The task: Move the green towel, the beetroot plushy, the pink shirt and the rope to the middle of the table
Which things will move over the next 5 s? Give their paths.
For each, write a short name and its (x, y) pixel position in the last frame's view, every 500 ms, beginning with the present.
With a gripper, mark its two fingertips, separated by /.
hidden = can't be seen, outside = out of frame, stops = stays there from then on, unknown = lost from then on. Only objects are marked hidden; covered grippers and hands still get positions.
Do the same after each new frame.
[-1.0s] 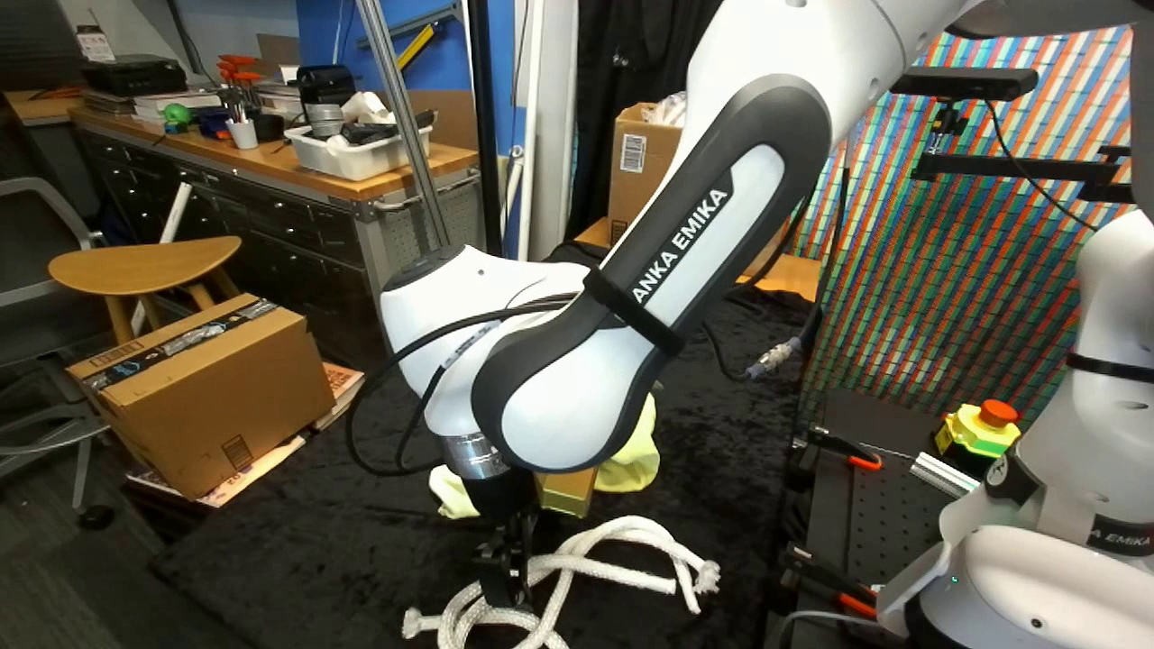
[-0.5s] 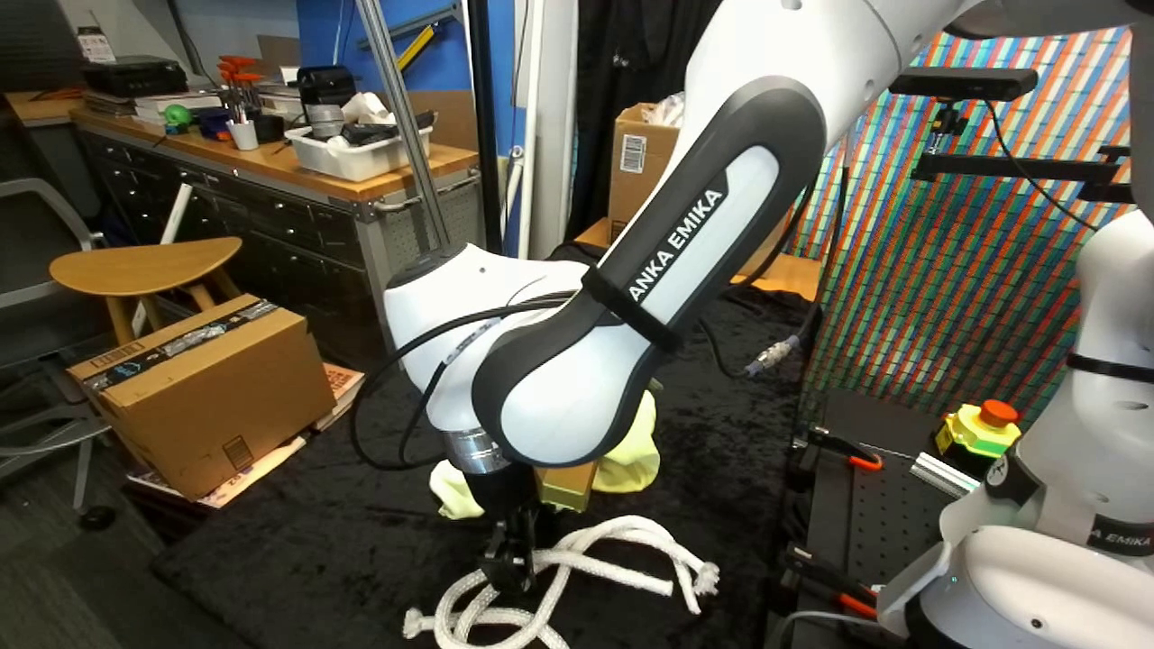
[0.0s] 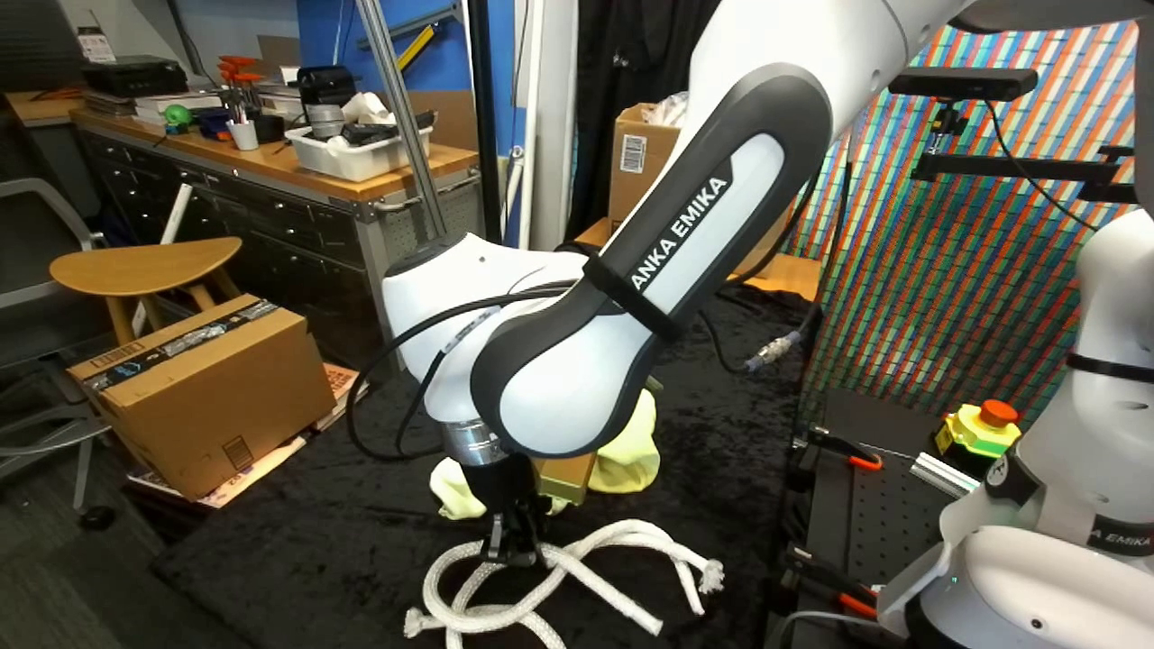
white rope: (550, 588) (536, 563) (523, 538) (518, 465) (527, 401) (535, 387) (542, 389) (543, 401) (543, 415) (543, 425) (543, 425)
gripper: (543, 553)/(538, 565) (532, 535)/(528, 544) (516, 484)/(512, 492) (522, 379)/(518, 384) (545, 279)/(540, 283) (563, 239)/(557, 242) (573, 269)/(568, 272) (586, 270)/(562, 286) (609, 261)/(572, 288) (670, 229)/(643, 255) (749, 216)/(729, 236)

